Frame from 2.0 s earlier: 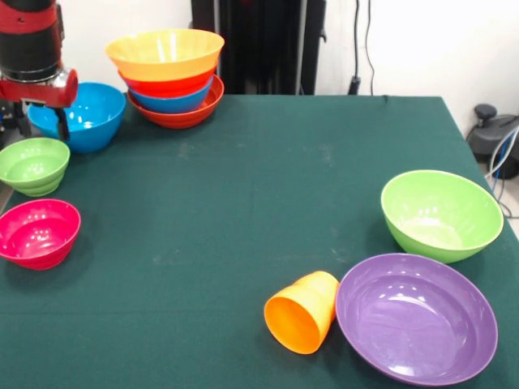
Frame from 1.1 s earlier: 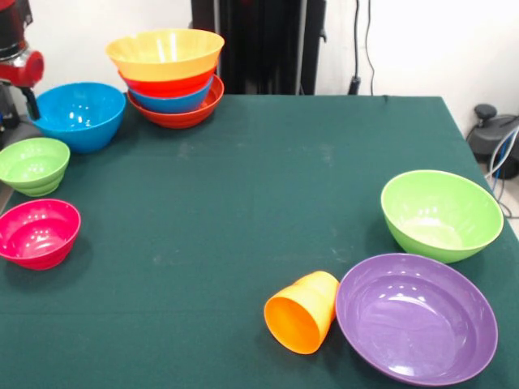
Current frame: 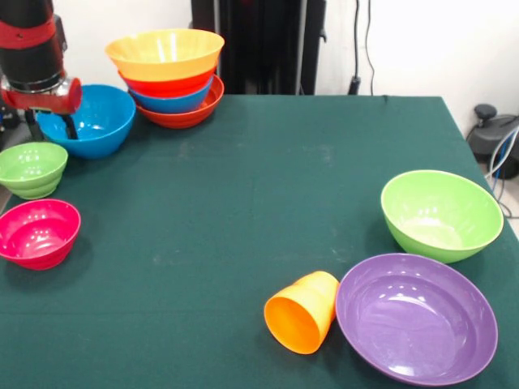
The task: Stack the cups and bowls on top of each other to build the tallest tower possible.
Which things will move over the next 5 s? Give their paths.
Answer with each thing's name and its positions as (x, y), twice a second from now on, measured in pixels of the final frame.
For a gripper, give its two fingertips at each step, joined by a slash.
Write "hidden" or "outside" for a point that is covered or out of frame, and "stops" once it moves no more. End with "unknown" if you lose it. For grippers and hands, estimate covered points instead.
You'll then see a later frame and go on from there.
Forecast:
large blue bowl: (86, 122) (84, 130) (86, 136) (91, 138) (105, 135) (99, 133) (74, 134) (44, 146) (3, 81) hidden hidden
small green bowl: (31, 170) (28, 172) (16, 168) (20, 172) (28, 175) (31, 177) (28, 179) (13, 195) (2, 190) hidden hidden
robot gripper: (38, 139)/(73, 139) (38, 165)/(71, 169) (42, 166)/(67, 170) (46, 165)/(67, 168) (50, 142)/(65, 144) (42, 138)/(56, 140) (27, 160)/(40, 161) outside outside outside outside

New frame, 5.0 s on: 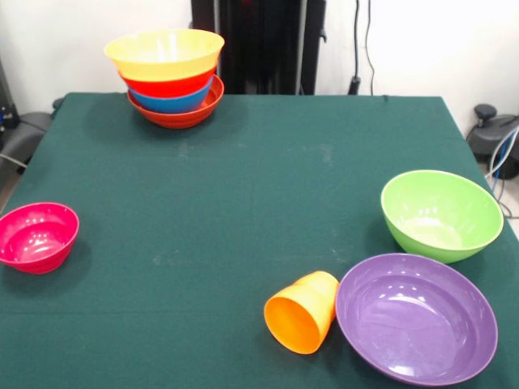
large blue bowl: hidden (4, 59) (19, 82) (52, 65) (52, 34) (67, 6) (95, 2) (139, 6) (170, 34) (164, 33) (159, 13)
robot gripper: outside outside outside (0, 40)/(11, 36) outside outside outside outside (112, 21)/(124, 17) (105, 19)/(118, 15) outside

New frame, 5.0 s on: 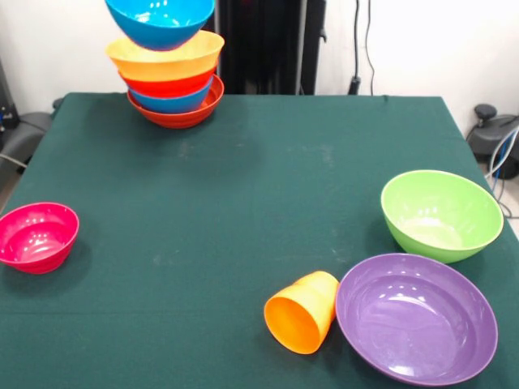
large blue bowl: (159, 13) (149, 3) (160, 4) (187, 8) (195, 16) (189, 22) (184, 26) (168, 38) (164, 40) (162, 40) (159, 41)
robot gripper: outside outside outside outside outside (139, 5)/(152, 3) (134, 7)/(155, 3) (121, 8)/(151, 3) (107, 10)/(139, 5) (96, 2)/(130, 0) outside

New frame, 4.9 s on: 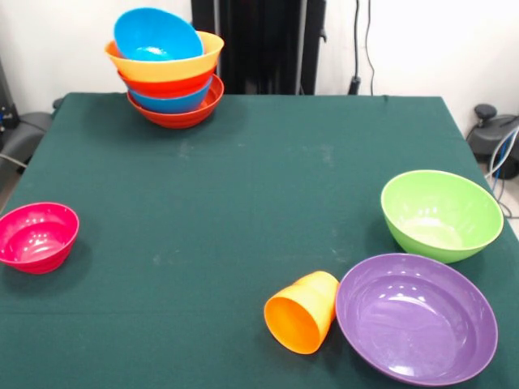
small pink bowl: (36, 237) (36, 237) (36, 237) (36, 237) (36, 237) (33, 250) (30, 258) (28, 263) stops
robot gripper: outside (44, 32)/(87, 30) (19, 112)/(62, 109) (3, 170)/(30, 167) (3, 210)/(36, 204) (7, 228)/(48, 224) (3, 234)/(42, 229) (0, 221)/(31, 217) (0, 190)/(21, 187) (0, 187)/(29, 185) (10, 197)/(53, 195)

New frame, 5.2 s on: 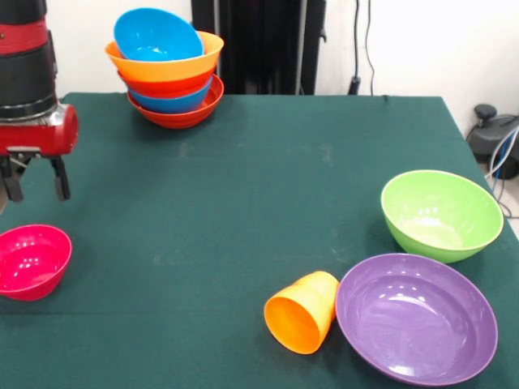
small pink bowl: (28, 263) (28, 263) (31, 258) (40, 239) (24, 243) (4, 255) (2, 241) (1, 204) (1, 151) (2, 94) (5, 46)
robot gripper: (16, 201)/(64, 199) (27, 223)/(74, 222) (42, 243)/(86, 243) (53, 252)/(95, 251) (44, 254)/(79, 254) (32, 249)/(54, 250) (20, 230)/(40, 232) (7, 195)/(24, 196) (6, 141)/(21, 144) (15, 76)/(30, 80) (29, 26)/(43, 30)

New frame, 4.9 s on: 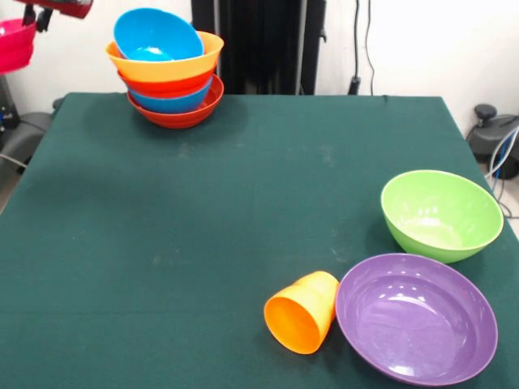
small pink bowl: (4, 47) (14, 34) (60, 29) (117, 23) (158, 14) (180, 8) (189, 7) (186, 7) (178, 8) (172, 9) (166, 10)
robot gripper: (28, 27)/(41, 32) (42, 14)/(56, 19) (90, 9)/(104, 13) (144, 5)/(157, 8) (178, 2)/(190, 6) outside outside outside outside outside outside

